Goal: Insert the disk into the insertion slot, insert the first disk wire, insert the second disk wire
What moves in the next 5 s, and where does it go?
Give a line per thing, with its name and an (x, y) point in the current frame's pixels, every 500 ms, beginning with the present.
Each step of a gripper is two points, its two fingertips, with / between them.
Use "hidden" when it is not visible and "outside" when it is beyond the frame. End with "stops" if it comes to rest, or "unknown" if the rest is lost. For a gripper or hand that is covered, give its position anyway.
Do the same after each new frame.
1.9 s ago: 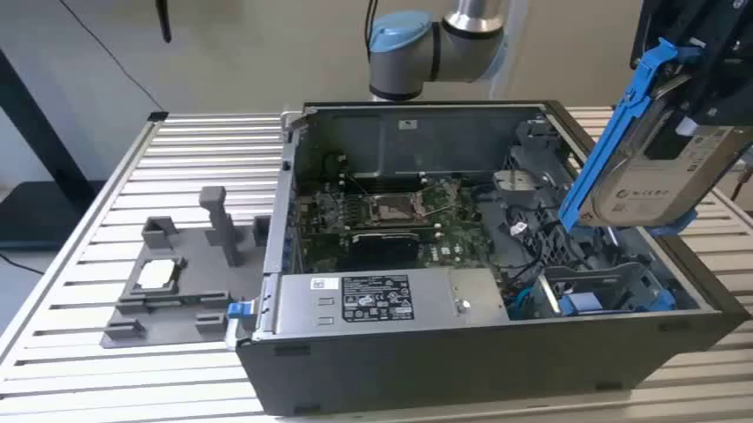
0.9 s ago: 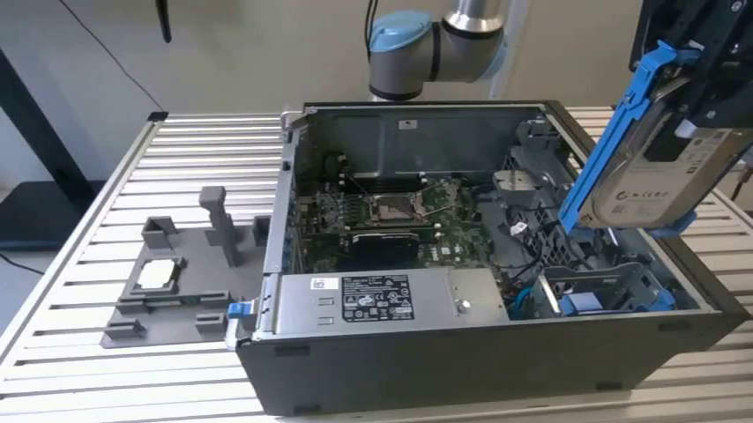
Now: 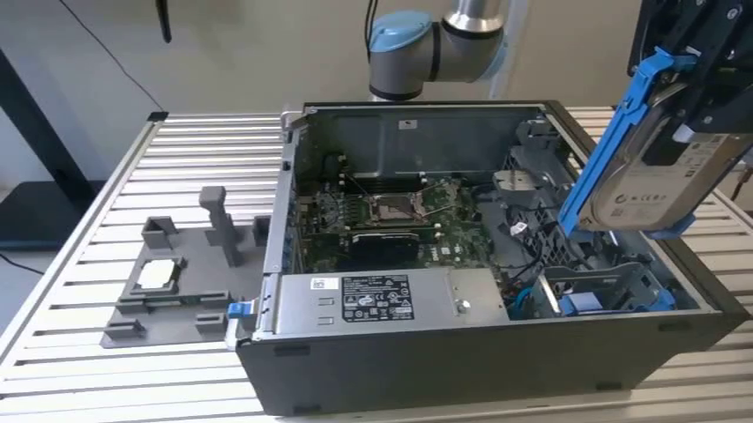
hard disk in blue caddy: (667, 153) (666, 153) (664, 154) (662, 154) (657, 154) (653, 154) (652, 154) (652, 154) (651, 158) (651, 164) (652, 170)
gripper: (637, 146)/(655, 163) (637, 147)/(654, 163) (637, 147)/(654, 164) (634, 146)/(651, 163) (628, 146)/(645, 163) (625, 146)/(641, 163) (624, 146)/(641, 163) (624, 146)/(641, 163) (623, 149)/(639, 166) (622, 156)/(638, 173) (623, 162)/(640, 179)

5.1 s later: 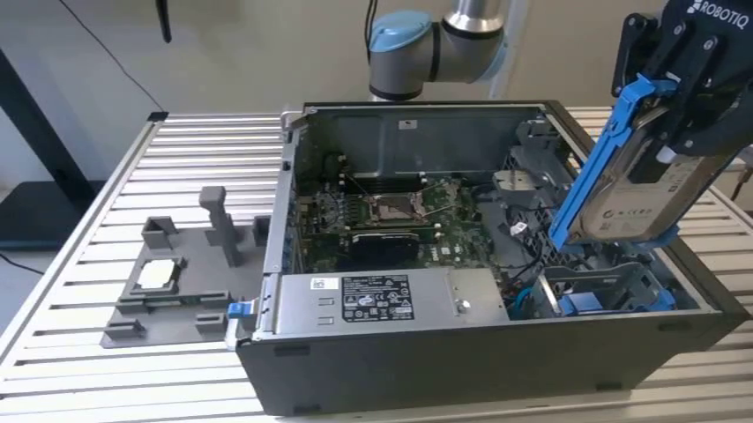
hard disk in blue caddy: (652, 172) (652, 172) (651, 174) (648, 177) (646, 186) (646, 195) (647, 204) (643, 213) (640, 221) (636, 230) (632, 237)
gripper: (623, 162)/(640, 180) (622, 163)/(639, 180) (622, 164)/(639, 181) (620, 167)/(637, 184) (617, 175)/(633, 192) (617, 183)/(634, 201) (620, 192)/(636, 209) (619, 200)/(635, 218) (617, 209)/(632, 226) (613, 216)/(628, 234) (608, 223)/(623, 241)

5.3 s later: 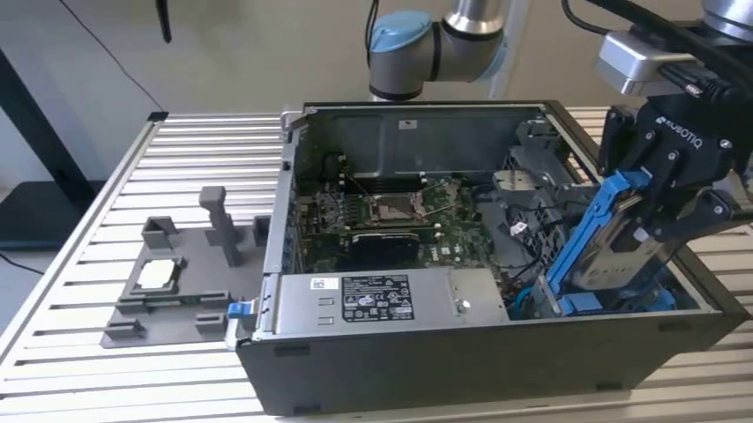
hard disk in blue caddy: (629, 241) (627, 245) (625, 248) (621, 258) stops

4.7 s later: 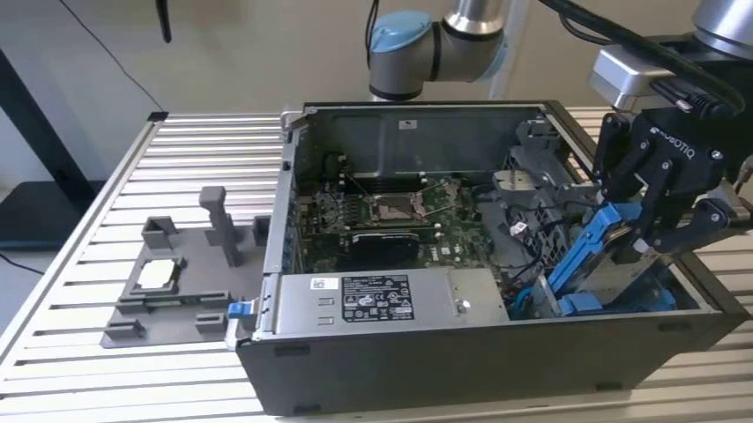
hard disk in blue caddy: (620, 262) (619, 260) (619, 260) (615, 260) (609, 264) (592, 293) (585, 304) stops
gripper: (598, 228)/(621, 257) (599, 229)/(620, 256) (602, 234)/(615, 251) (599, 232)/(613, 250) (596, 230)/(609, 248) (594, 227)/(611, 251) (599, 217)/(617, 241) (605, 211)/(624, 236) (614, 210)/(633, 234) stops

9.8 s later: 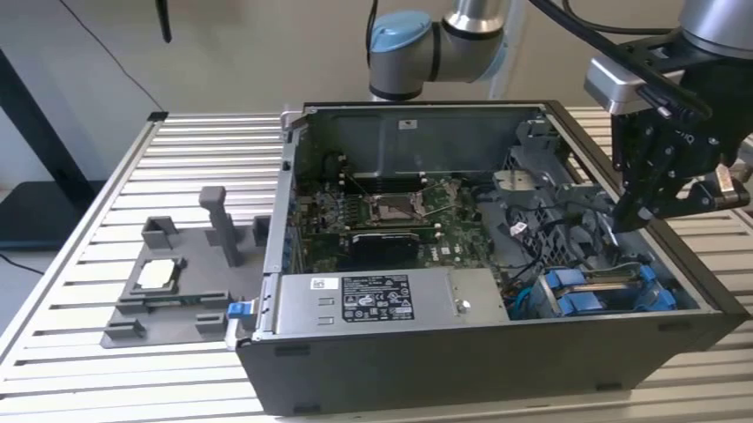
gripper: (623, 218)/(628, 224) (622, 222)/(627, 229) (623, 229)/(628, 235) (622, 234)/(627, 241) (622, 239)/(627, 246) (621, 243)/(626, 250) (621, 247)/(626, 253) (619, 250)/(624, 257) (620, 253)/(624, 260) stops

